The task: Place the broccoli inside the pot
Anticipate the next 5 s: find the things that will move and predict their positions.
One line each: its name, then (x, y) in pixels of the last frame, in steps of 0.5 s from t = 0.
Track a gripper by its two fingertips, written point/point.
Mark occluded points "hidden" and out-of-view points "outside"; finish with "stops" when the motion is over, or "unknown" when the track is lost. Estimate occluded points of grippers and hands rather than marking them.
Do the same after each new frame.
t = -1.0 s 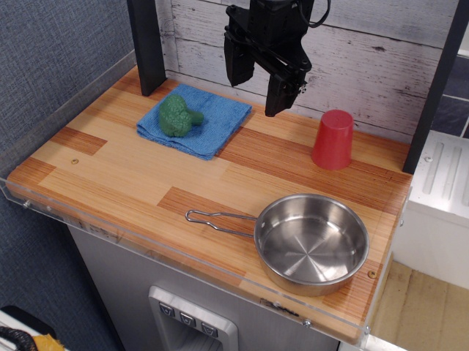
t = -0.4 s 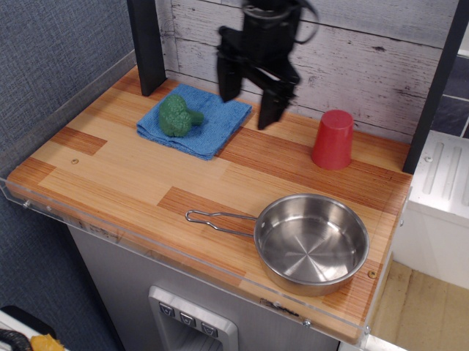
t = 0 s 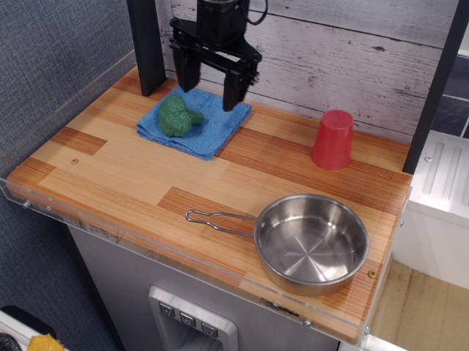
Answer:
green toy broccoli: (178, 116) (178, 116) (178, 116) (178, 116) (177, 117) (174, 117) (173, 117) (169, 111) (166, 105) (224, 140) (289, 186)
black robot gripper: (187, 91)/(229, 110) (149, 83)/(200, 97) (138, 88)/(186, 98) (144, 102)/(192, 112) (146, 110)/(193, 121) (152, 111)/(185, 118) (155, 112)/(181, 116) (150, 106)/(176, 110) (145, 100)/(172, 105) (202, 132)/(228, 142) (265, 175)/(292, 191)

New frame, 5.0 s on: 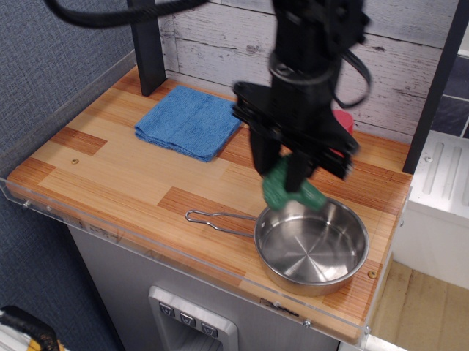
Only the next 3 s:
green toy broccoli: (289, 186) (312, 227) (317, 250) (309, 254) stops
black robot gripper: (265, 175)/(292, 191) (287, 212)/(315, 234) (288, 228)/(320, 252) (279, 221)/(331, 264) (265, 198)/(318, 243) (168, 140)/(218, 172) (111, 126)/(158, 145)

